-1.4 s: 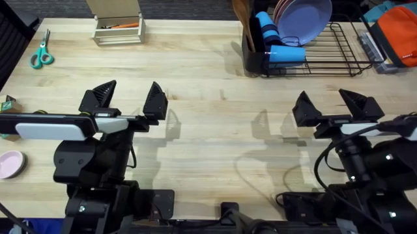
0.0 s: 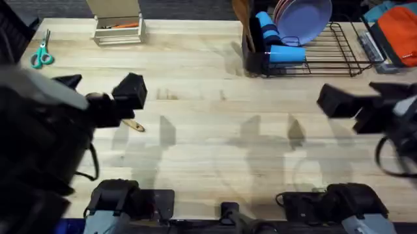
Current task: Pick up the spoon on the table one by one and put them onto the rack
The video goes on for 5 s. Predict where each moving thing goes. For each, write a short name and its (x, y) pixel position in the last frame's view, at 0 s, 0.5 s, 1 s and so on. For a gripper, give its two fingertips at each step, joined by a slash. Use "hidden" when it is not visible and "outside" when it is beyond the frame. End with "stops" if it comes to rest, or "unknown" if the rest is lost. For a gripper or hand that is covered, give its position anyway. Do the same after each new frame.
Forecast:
wooden spoon: (112, 112) (112, 112) (112, 112) (112, 112) (112, 112) (112, 112) (112, 112) (113, 112) (119, 108) (148, 46) (193, 15)
robot's left gripper: (80, 75)/(127, 72) (78, 51)/(126, 51) (75, 64)/(121, 57) (89, 88)/(124, 72) (85, 106)/(115, 85) (95, 123)/(119, 103) (102, 125)/(122, 104) (108, 116)/(115, 108) (114, 110)/(114, 110) (138, 29)/(138, 29) outside
robot's right gripper: (330, 81)/(374, 81) (334, 47)/(379, 47) (323, 48)/(365, 48) stops

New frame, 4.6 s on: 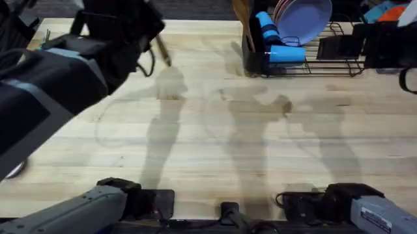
wooden spoon: (155, 31) (202, 10) (220, 11) hidden (272, 12) (271, 15) (271, 21) (270, 24) (269, 27) stops
robot's left gripper: (149, 16)/(149, 16) outside outside outside outside outside (280, 3)/(280, 3) (274, 16)/(274, 16) (266, 34)/(266, 34) (258, 38)/(270, 40) (255, 24)/(281, 27)

